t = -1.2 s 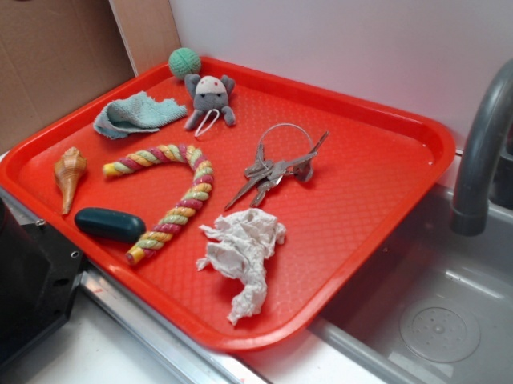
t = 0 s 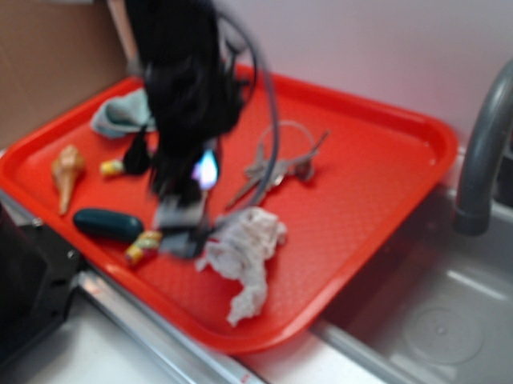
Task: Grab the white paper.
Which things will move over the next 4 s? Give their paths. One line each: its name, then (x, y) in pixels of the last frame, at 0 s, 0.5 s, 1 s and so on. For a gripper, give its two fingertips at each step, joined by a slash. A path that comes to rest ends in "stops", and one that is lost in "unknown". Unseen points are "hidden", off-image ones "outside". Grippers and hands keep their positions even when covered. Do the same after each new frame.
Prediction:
crumpled white paper: (244, 256) (244, 256) (244, 256) (245, 259) (246, 263) (226, 252) (154, 167) (82, 81) (38, 30)
robot's right gripper: (219, 194)/(207, 247) (200, 253)/(159, 317) (213, 244)/(174, 306) (290, 185)/(256, 237) (300, 250)/(254, 300) (286, 269)/(249, 309) (236, 245)/(223, 265) (74, 98)/(72, 108) outside/(75, 1)

